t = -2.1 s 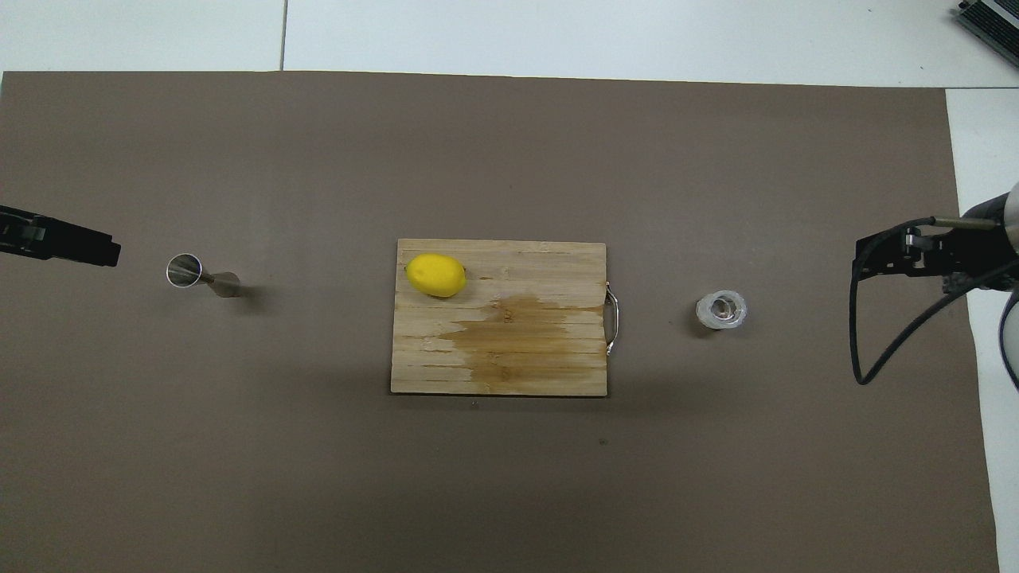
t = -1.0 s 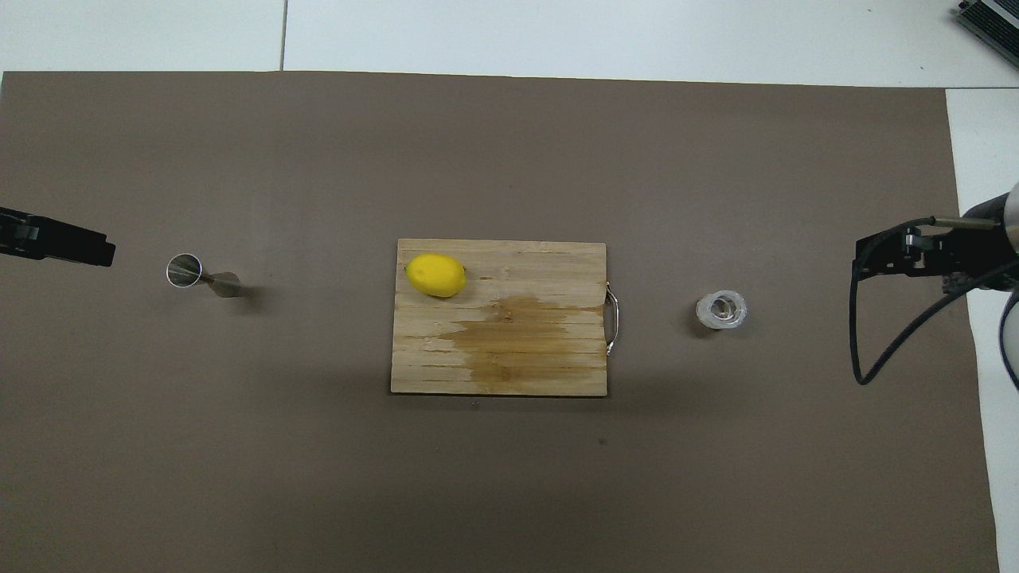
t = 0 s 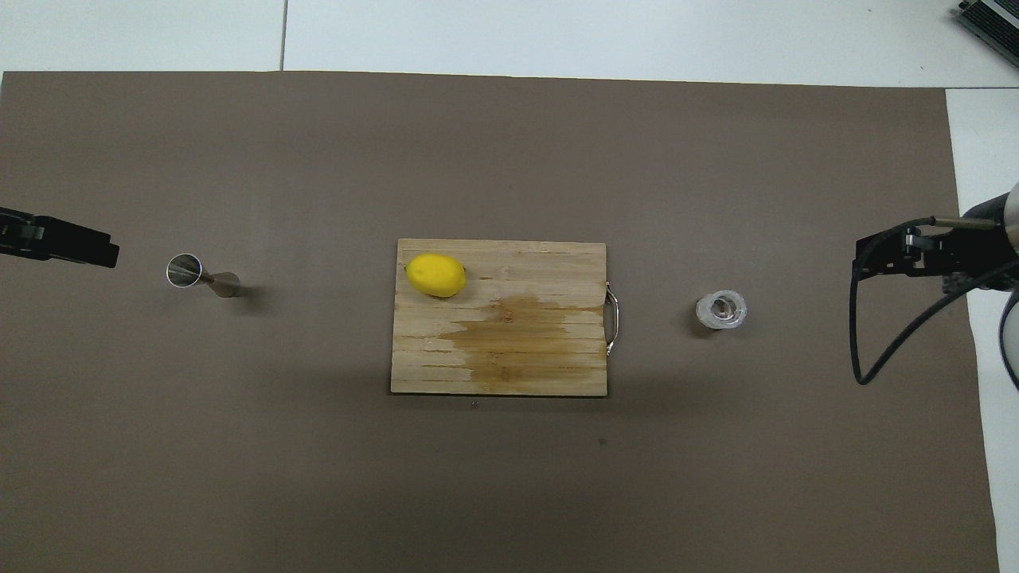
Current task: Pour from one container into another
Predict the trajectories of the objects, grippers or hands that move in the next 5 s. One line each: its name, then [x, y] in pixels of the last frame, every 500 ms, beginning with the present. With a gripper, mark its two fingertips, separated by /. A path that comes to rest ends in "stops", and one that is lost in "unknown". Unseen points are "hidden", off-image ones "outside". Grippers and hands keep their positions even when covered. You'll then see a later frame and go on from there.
robot's left gripper: [108, 254]/[16, 241] [148, 243]/[71, 249] [123, 231]/[69, 267] [103, 229]/[73, 287] [159, 237]/[143, 296] [188, 237]/[176, 294] [203, 238]/[194, 295] [199, 240]/[190, 297] [196, 245]/[186, 303] stops

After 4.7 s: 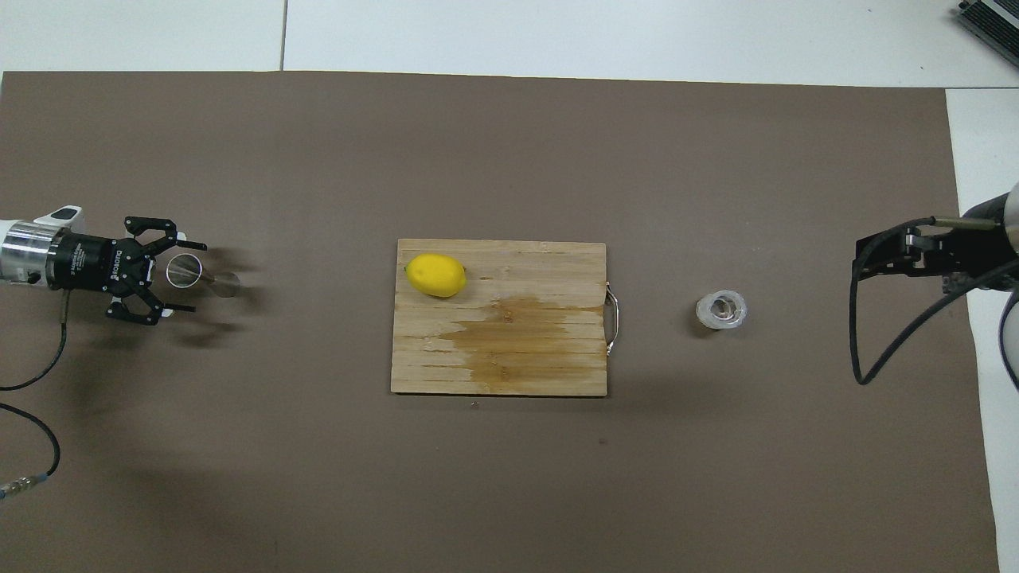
metal jigger: [201, 277] [201, 277] [201, 277] [201, 277] [201, 277] [201, 277] [201, 277] [212, 262] [259, 225] [344, 223] [434, 245]
robot's left gripper: [202, 249]/[192, 306] [199, 252]/[190, 305] [203, 254]/[195, 299] [201, 256]/[195, 295] [199, 257]/[194, 292] [202, 262]/[198, 287] [204, 258]/[201, 283] [220, 233]/[217, 259] [265, 206]/[261, 233] [385, 206]/[384, 234] [464, 232]/[468, 260]

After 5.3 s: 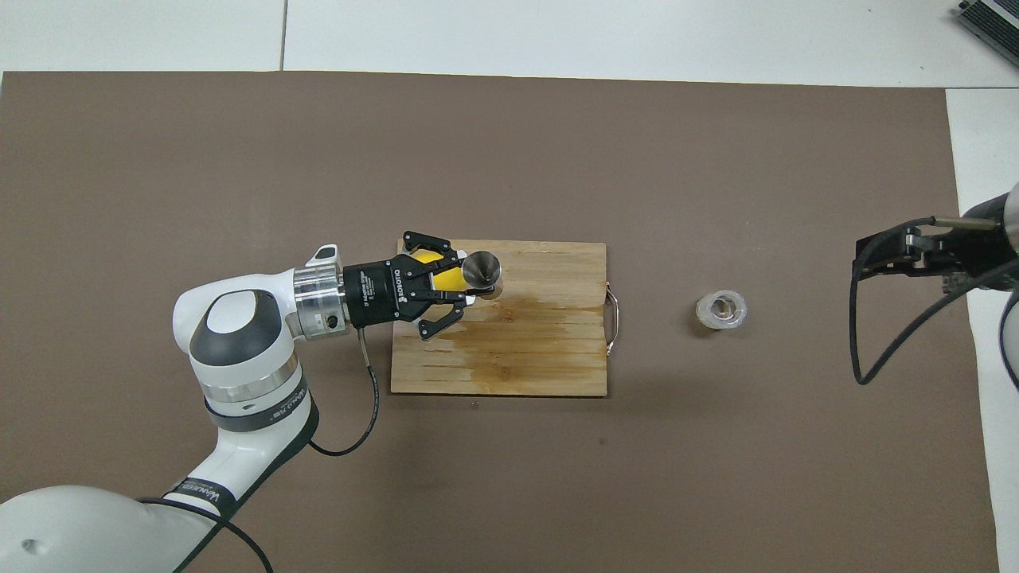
metal jigger: [484, 272] [494, 290] [503, 304] [508, 309] stops
robot's left gripper: [485, 257]/[490, 283] [495, 275]/[502, 299] [504, 289]/[512, 312] [508, 293]/[515, 317] [507, 299]/[514, 322] [505, 295]/[514, 328] [490, 280]/[508, 337] [462, 265]/[479, 324] [396, 255]/[404, 317] [306, 231]/[299, 297] [228, 201]/[202, 267]
robot's right gripper: [946, 281]/[860, 269] [946, 281]/[860, 269] [946, 281]/[860, 269] [946, 281]/[860, 269] [946, 281]/[860, 269] [946, 281]/[860, 269] [946, 281]/[860, 269] [957, 282]/[871, 268] [928, 274]/[851, 290] [873, 269]/[823, 315] [820, 257]/[799, 313]

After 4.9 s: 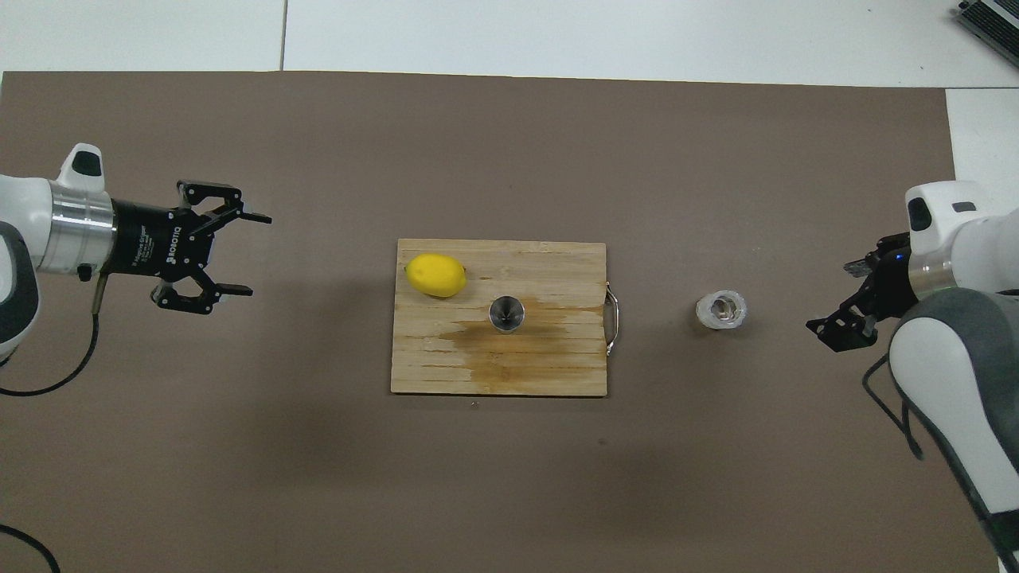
small clear glass: [721, 310] [721, 310] [721, 310] [721, 310] [721, 310] [721, 310] [721, 310] [721, 310] [718, 310] [712, 302] [680, 286]
robot's left gripper: [249, 210]/[228, 276] [172, 186]/[124, 241] [104, 196]/[23, 213] [158, 235]/[71, 230] [148, 262]/[56, 257] [142, 265]/[52, 260] [147, 264]/[58, 259] stops
robot's right gripper: [834, 265]/[807, 320] [783, 251]/[771, 306] [757, 268]/[748, 322] [742, 274]/[732, 326] [729, 280]/[720, 333] [718, 288]/[710, 341] [714, 288]/[707, 340] [712, 292]/[705, 335] [710, 293]/[705, 330] [706, 287]/[701, 317] [676, 271]/[668, 302]

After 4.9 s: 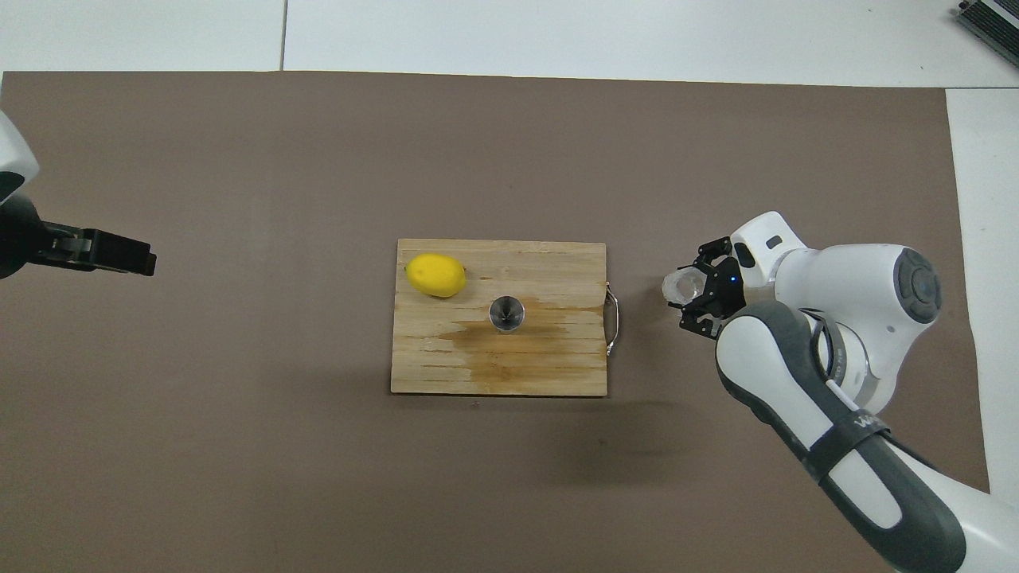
small clear glass: [686, 286] [640, 287] [640, 289] [629, 287] [620, 285] [593, 289] hidden hidden hidden hidden hidden
robot's right gripper: [681, 272]/[673, 303] [636, 271]/[628, 303] [639, 273]/[630, 306] [623, 273]/[614, 307] [616, 270]/[607, 305] [600, 275]/[591, 310] [575, 272]/[564, 307] [559, 272]/[549, 307] [561, 286]/[554, 322] [558, 285]/[554, 322] [552, 285]/[548, 322]

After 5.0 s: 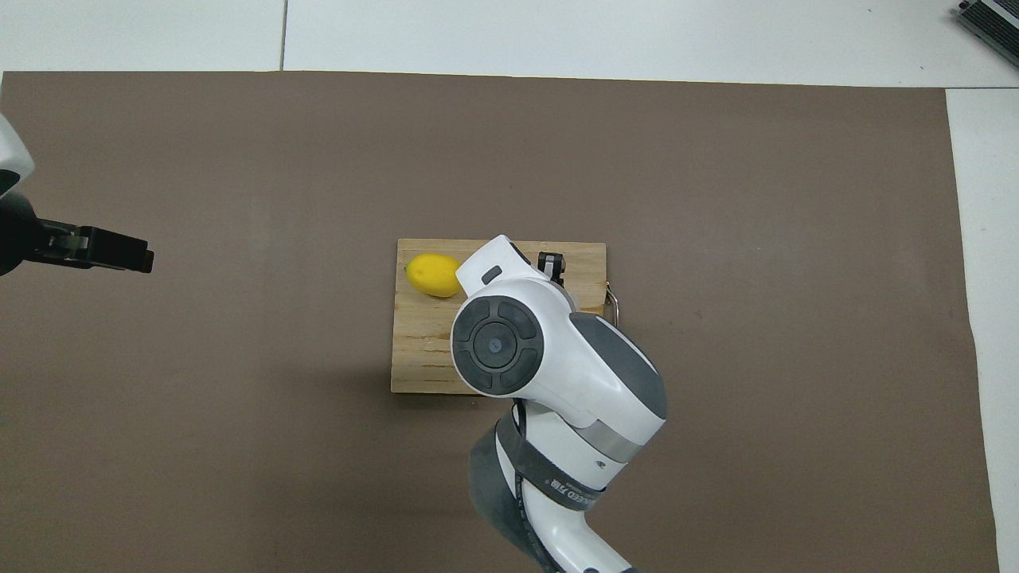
robot's right gripper: [552, 285]/[548, 322] [547, 285]/[544, 321] [547, 280]/[545, 316] [548, 280]/[547, 315] [546, 283]/[547, 317] [545, 284]/[547, 318] [549, 281]/[550, 316] [557, 278]/[555, 312] [554, 290]/[548, 324] [569, 279]/[557, 313] [588, 273]/[574, 308]

